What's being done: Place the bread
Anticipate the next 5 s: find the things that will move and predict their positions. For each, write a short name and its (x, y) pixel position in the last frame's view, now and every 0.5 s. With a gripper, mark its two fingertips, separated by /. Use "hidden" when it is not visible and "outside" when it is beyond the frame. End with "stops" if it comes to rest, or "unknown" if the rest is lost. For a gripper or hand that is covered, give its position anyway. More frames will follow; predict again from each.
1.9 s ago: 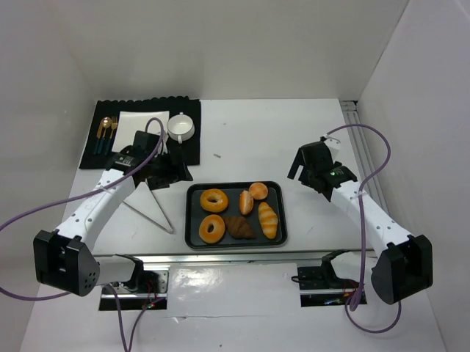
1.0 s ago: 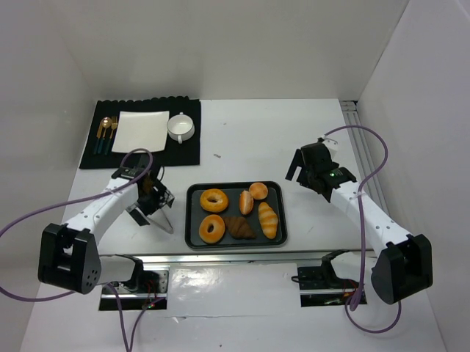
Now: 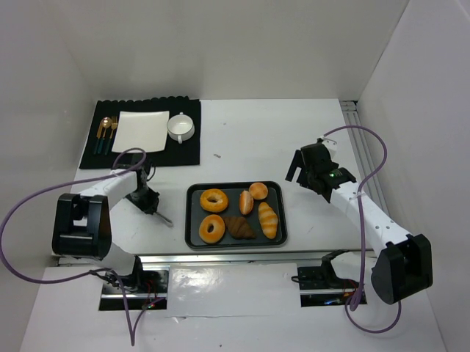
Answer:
metal tongs: (149, 208) (166, 184) (184, 193) (191, 203) (191, 206) (178, 181) (145, 152) (125, 136) (118, 125) (169, 138) (209, 179)
golden bagel: (214, 200) (214, 200) (214, 200) (214, 200) (216, 199) (201, 169) (159, 140) (134, 129) (137, 129) hidden hidden
robot's left gripper: (151, 212)/(153, 210) (168, 186)/(176, 185) (174, 198)/(189, 199) (181, 211)/(195, 209) (185, 216)/(196, 214) (181, 201)/(188, 199) (138, 149)/(145, 145) (124, 144)/(129, 139) (116, 133)/(125, 124) (159, 140)/(169, 136) (212, 207)/(224, 207)

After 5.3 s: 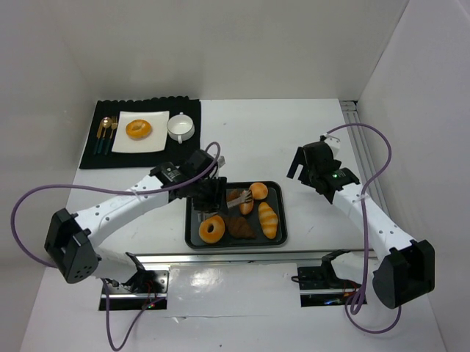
metal tongs: (227, 205) (217, 187) (182, 151) (149, 122) (160, 125) (197, 164) (229, 195) (235, 193) (208, 172) (153, 143) (134, 140)
small oval bread roll: (246, 202) (234, 179) (194, 144) (158, 120) (162, 120) hidden (162, 120) stops
round bun: (258, 191) (258, 191) (258, 191) (258, 191) (258, 191) (258, 191) (258, 191) (258, 190) (229, 164) (169, 132) (147, 132)
robot's left gripper: (215, 212)/(227, 213) (217, 199)/(222, 199) (141, 133)/(145, 131) (149, 133)/(155, 129) (141, 116)/(150, 111) (197, 195)/(206, 195) (221, 205)/(230, 204) (226, 204)/(238, 203) (223, 187)/(230, 186) (133, 147)/(138, 143) (138, 147)/(141, 144)

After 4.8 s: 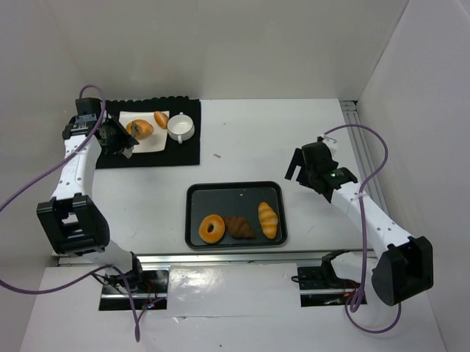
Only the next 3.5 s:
metal tongs: (131, 139) (137, 141) (133, 125) (180, 126) (215, 117) (224, 120) (226, 129) (228, 137)
round bun: (144, 129) (150, 135) (151, 136) hidden hidden (151, 136) hidden hidden
robot's left gripper: (133, 146)/(137, 142) (136, 151)/(145, 143) (129, 138)/(139, 130) (172, 136)/(184, 134) (205, 126)/(216, 126) (218, 126)/(229, 127) (214, 136)/(233, 137) (206, 128)/(227, 129)

